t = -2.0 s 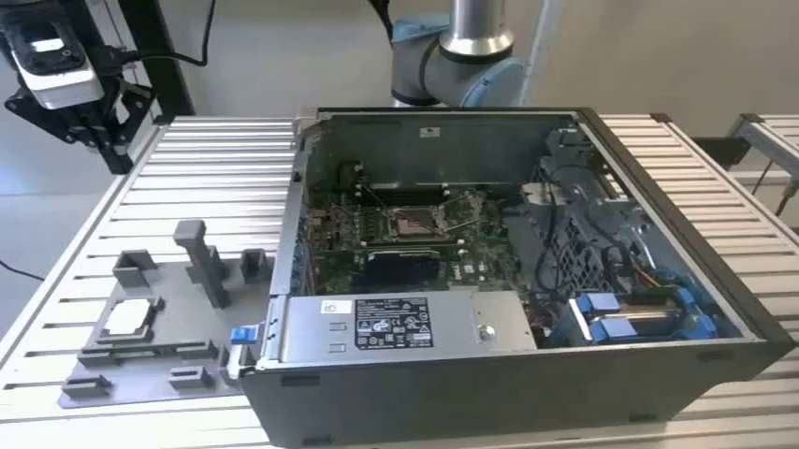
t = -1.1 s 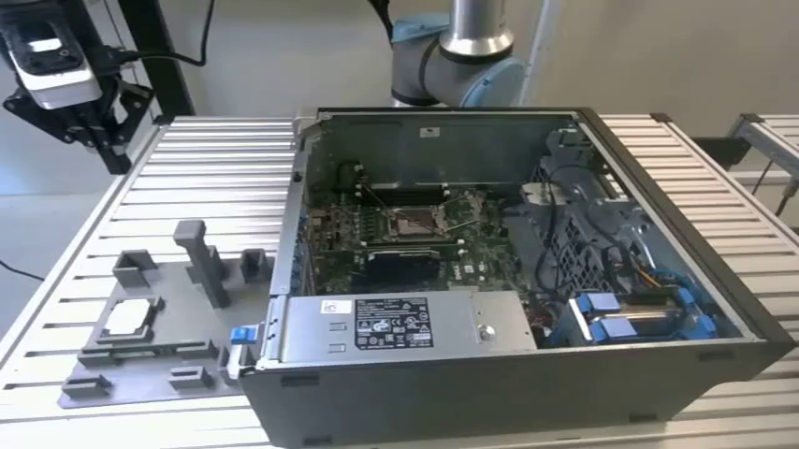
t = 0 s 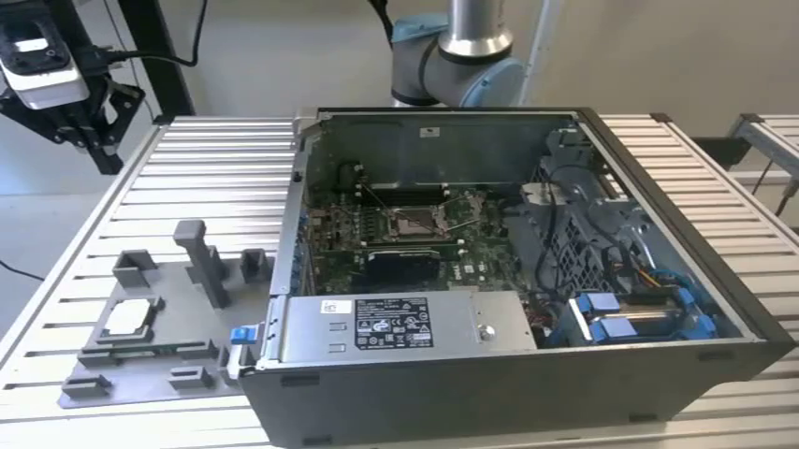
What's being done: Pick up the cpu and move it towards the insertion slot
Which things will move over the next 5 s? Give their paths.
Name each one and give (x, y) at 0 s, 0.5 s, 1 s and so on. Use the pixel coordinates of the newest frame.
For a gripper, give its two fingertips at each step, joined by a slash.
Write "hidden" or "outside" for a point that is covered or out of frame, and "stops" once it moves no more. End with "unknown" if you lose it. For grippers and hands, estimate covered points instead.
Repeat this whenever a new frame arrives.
gripper: (110, 164)/(110, 164) (100, 165)/(100, 165) (93, 168)/(93, 168) (88, 178)/(88, 178) (84, 189)/(84, 189) (83, 194)/(83, 194) (83, 194)/(83, 194) (83, 194)/(83, 194) (122, 184)/(30, 185) stops

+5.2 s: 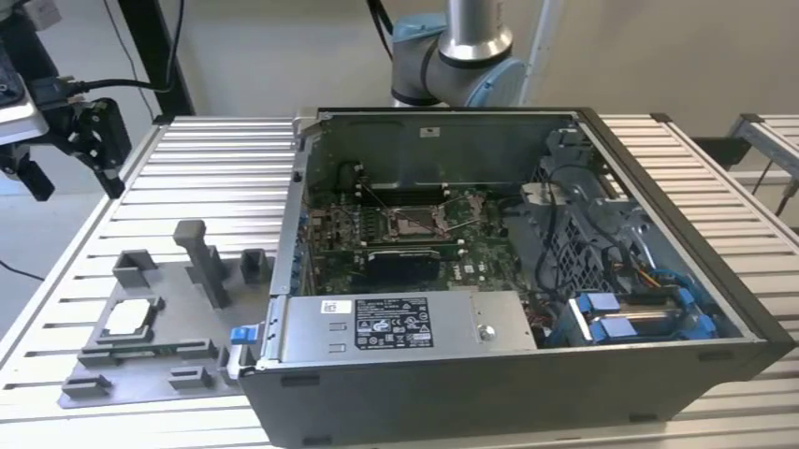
gripper: (122, 184)/(29, 185) (123, 184)/(30, 185) (125, 188)/(33, 189) (127, 192)/(35, 193) (127, 194)/(37, 195) (128, 194)/(37, 195) (128, 196)/(38, 197) (129, 198)/(40, 199) (131, 201)/(42, 203) (132, 204)/(44, 206) (134, 207)/(46, 209)

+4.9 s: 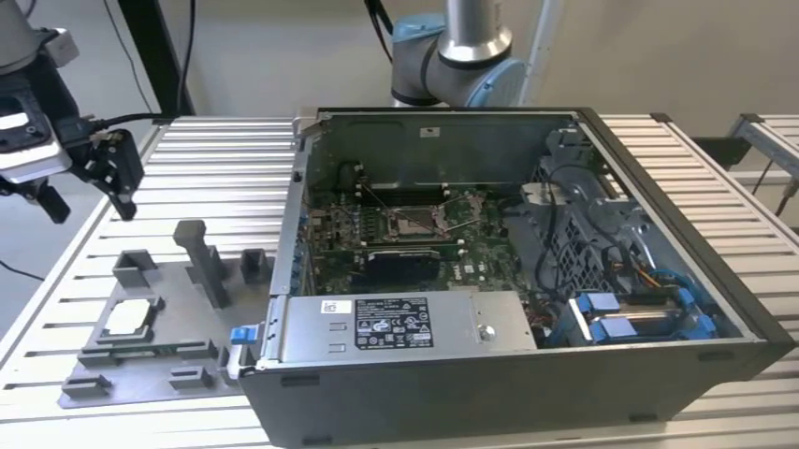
gripper: (134, 206)/(46, 208) (135, 209)/(48, 211) (136, 212)/(50, 213) (137, 214)/(51, 216) (138, 216)/(53, 218) (139, 218)/(54, 220) (141, 220)/(56, 222) (142, 224)/(58, 226) stops

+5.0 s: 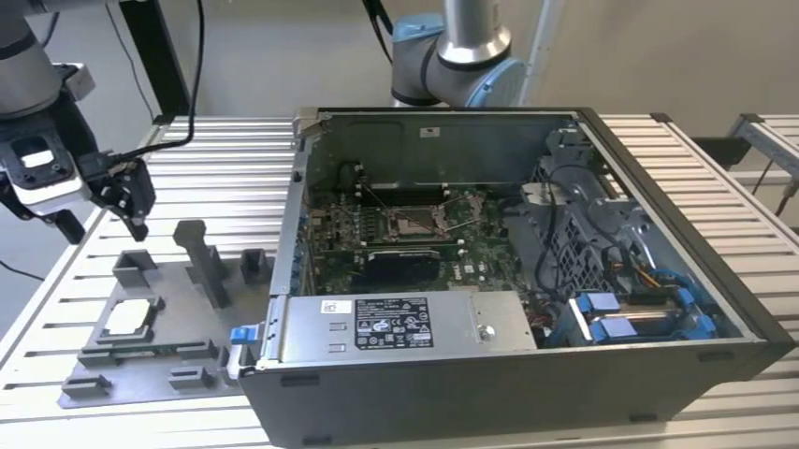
gripper: (144, 228)/(61, 230) (145, 230)/(63, 232) (147, 233)/(65, 235) (148, 236)/(67, 238) (150, 239)/(69, 241) (151, 241)/(71, 244) (152, 243)/(72, 246) (153, 245)/(73, 247) stops

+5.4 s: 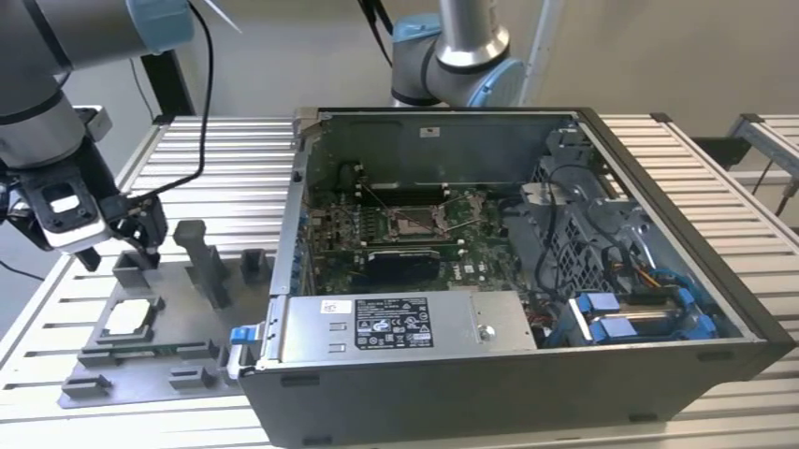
gripper: (155, 256)/(77, 258) (152, 265)/(73, 268) (149, 275)/(68, 279) (148, 279)/(68, 283) (149, 282)/(70, 286) (150, 284)/(71, 289) (151, 286)/(72, 291) (151, 289)/(74, 294) (152, 293)/(75, 298) (153, 297)/(76, 302) (153, 301)/(76, 306)

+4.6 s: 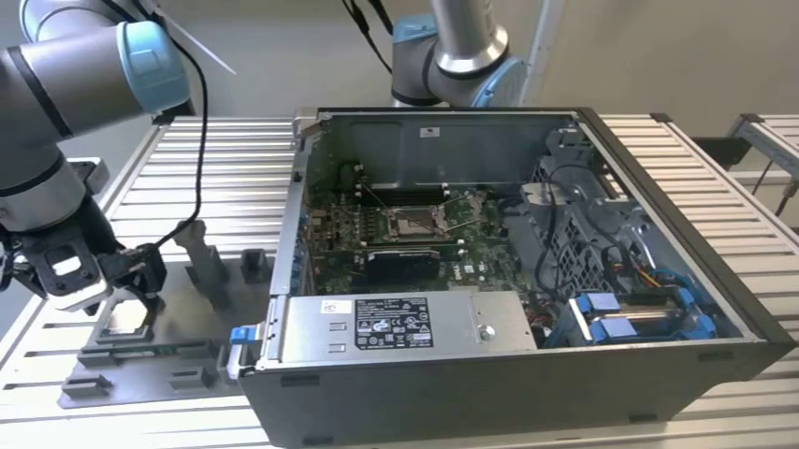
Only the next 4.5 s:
gripper: (153, 298)/(76, 303) (153, 301)/(76, 306) (154, 304)/(77, 309) (154, 305)/(78, 310) (154, 306)/(78, 311) (148, 307)/(87, 312) (121, 314)/(121, 314) stops

